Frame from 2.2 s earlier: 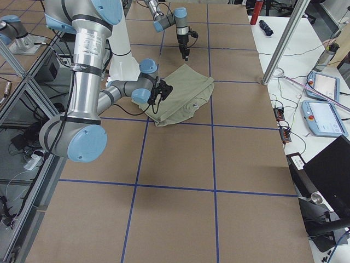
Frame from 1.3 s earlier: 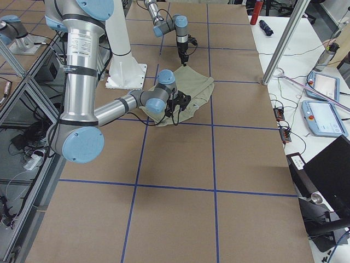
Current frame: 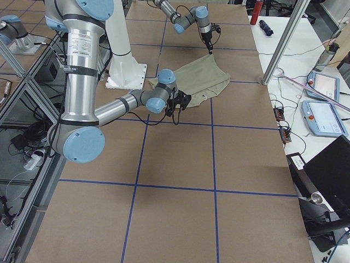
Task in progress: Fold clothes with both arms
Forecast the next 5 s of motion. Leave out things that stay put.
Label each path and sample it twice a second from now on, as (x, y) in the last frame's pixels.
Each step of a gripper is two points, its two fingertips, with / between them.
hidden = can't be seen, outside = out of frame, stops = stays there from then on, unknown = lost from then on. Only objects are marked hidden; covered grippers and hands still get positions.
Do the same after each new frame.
olive green shirt: (194, 82) (198, 82) (203, 81) (206, 81) stops
robot's left gripper: (209, 55)/(209, 55) (233, 60)/(234, 60) (240, 62)/(240, 62) (233, 60)/(235, 62) (224, 57)/(226, 59) (222, 57)/(223, 58) (221, 57)/(222, 59) stops
robot's right gripper: (180, 105)/(173, 116) (181, 103)/(174, 114) (182, 99)/(175, 110) (183, 88)/(178, 99) (178, 78)/(177, 88) (174, 80)/(177, 88) (174, 82)/(178, 89) (174, 87)/(179, 93) (173, 95)/(179, 102) (176, 88)/(182, 94) (182, 83)/(187, 89)

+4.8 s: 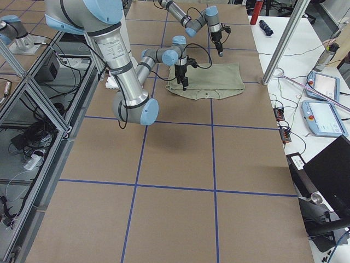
robot's right gripper: (180, 84)/(185, 90) (183, 85)/(188, 91) (184, 91)/(189, 97) (182, 94)/(188, 101) (192, 86)/(197, 92) (203, 89)/(207, 95) (215, 95)/(220, 101) (213, 85)/(217, 93) (194, 79)/(192, 88) (185, 82)/(178, 90) (180, 85)/(171, 92)

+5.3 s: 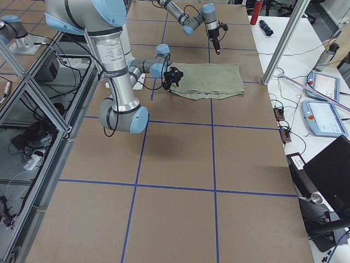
olive green shirt: (206, 81) (206, 81) (205, 81) (202, 82) (200, 83) stops
robot's left gripper: (217, 54)/(218, 55) (217, 54)/(218, 55) (216, 53)/(218, 55) (204, 54)/(206, 55) (178, 60)/(180, 61) (166, 65)/(169, 66) (165, 65)/(167, 66) (164, 65)/(166, 67) (164, 66)/(166, 67) (164, 65)/(165, 65) (162, 57)/(162, 57)
robot's right gripper: (178, 87)/(170, 93) (175, 90)/(171, 93) (173, 89)/(173, 90) (169, 87)/(168, 87) (165, 88)/(164, 88) (164, 87)/(164, 88) (164, 87)/(164, 87) (164, 87)/(164, 87) (164, 87)/(164, 87) (164, 87)/(164, 87) (161, 81)/(161, 81)

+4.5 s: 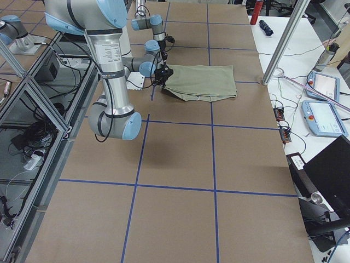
robot's left gripper: (165, 66)/(165, 66) (162, 58)/(162, 58) (162, 47)/(162, 47) (188, 47)/(188, 47) (204, 50)/(204, 50) (210, 57)/(210, 57) (219, 62)/(219, 62) (223, 56)/(228, 58) (222, 46)/(226, 48) (221, 41)/(225, 42) (221, 41)/(225, 41)
robot's right gripper: (164, 87)/(164, 87) (161, 82)/(161, 82) (164, 73)/(163, 74) (186, 73)/(186, 74) (201, 79)/(200, 80) (206, 85)/(206, 85) (216, 93)/(215, 94) (230, 93)/(228, 101) (223, 84)/(220, 93) (208, 82)/(207, 84) (210, 87)/(210, 87)

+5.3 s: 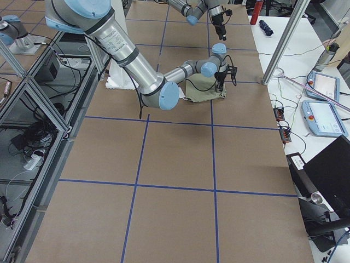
robot's left gripper: (221, 41)/(225, 41) (220, 41)/(224, 41) (218, 34)/(218, 36) (217, 20)/(215, 25) (213, 4)/(210, 8) (204, 4)/(202, 7) (203, 2)/(201, 6) (201, 0)/(199, 4) (200, 1)/(198, 5) stops
robot's right gripper: (219, 91)/(219, 91) (229, 87)/(229, 87) (228, 102)/(228, 102) (222, 132)/(222, 132) (216, 154)/(217, 159) (205, 154)/(205, 170) (200, 160)/(199, 177) (197, 162)/(197, 180) (195, 160)/(195, 178) (194, 159)/(194, 177) (197, 154)/(197, 172)

